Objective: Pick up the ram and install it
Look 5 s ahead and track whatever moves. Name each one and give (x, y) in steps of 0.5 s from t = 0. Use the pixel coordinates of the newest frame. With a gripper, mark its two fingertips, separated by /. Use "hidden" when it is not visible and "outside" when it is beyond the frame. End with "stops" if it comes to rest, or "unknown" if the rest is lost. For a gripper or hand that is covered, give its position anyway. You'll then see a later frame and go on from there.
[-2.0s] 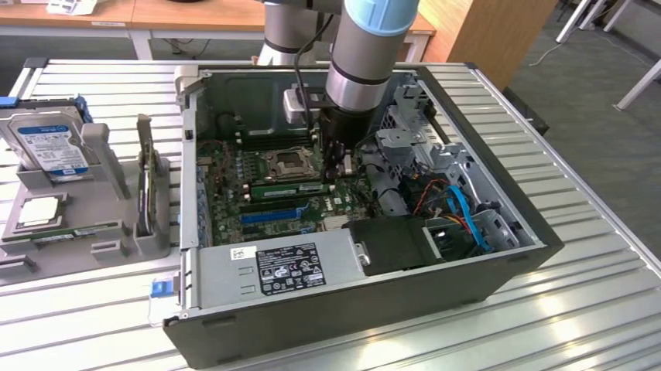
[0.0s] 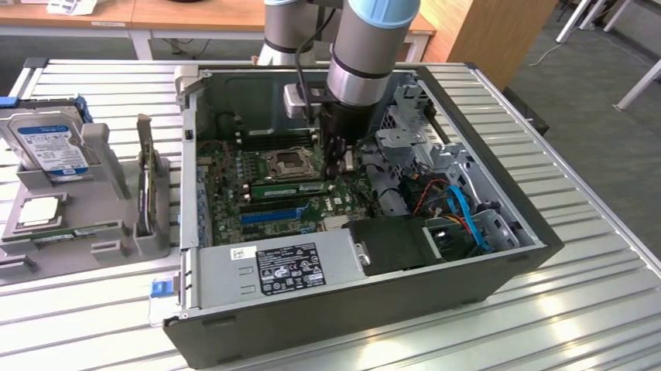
black robot gripper: (325, 180)/(324, 177) (324, 179)/(323, 176) (323, 178)/(322, 175) (322, 177)/(321, 174) (321, 175)/(320, 172) (315, 176)/(314, 173) (307, 177)/(306, 174) (299, 178)/(298, 174) (292, 179)/(292, 176) (285, 180)/(285, 177) (282, 181)/(282, 178)

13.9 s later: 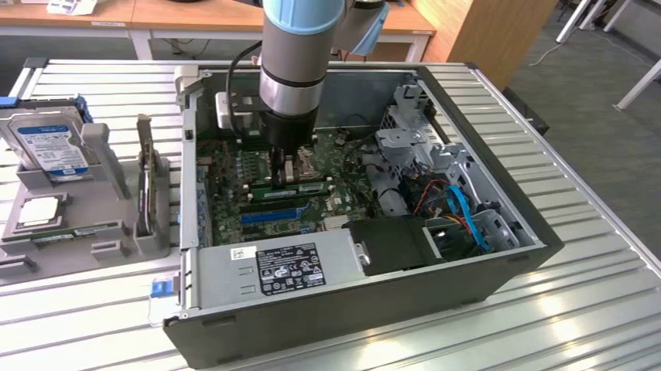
black robot gripper: (278, 189)/(278, 185) (278, 188)/(278, 185) (278, 186)/(278, 182) (277, 180)/(277, 177) (277, 175)/(277, 172) (277, 169)/(277, 166) (277, 161)/(277, 158) (277, 153)/(277, 150) (278, 145)/(278, 142) (278, 141)/(278, 138) (279, 138)/(279, 135)

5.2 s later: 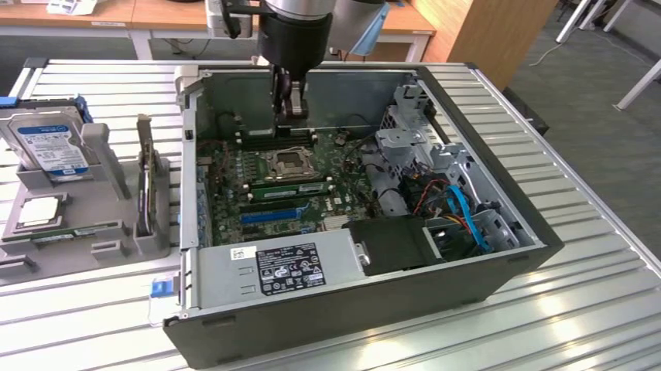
black robot gripper: (280, 137)/(280, 134) (288, 137)/(288, 134) (297, 137)/(297, 134) (306, 137)/(306, 134) stops

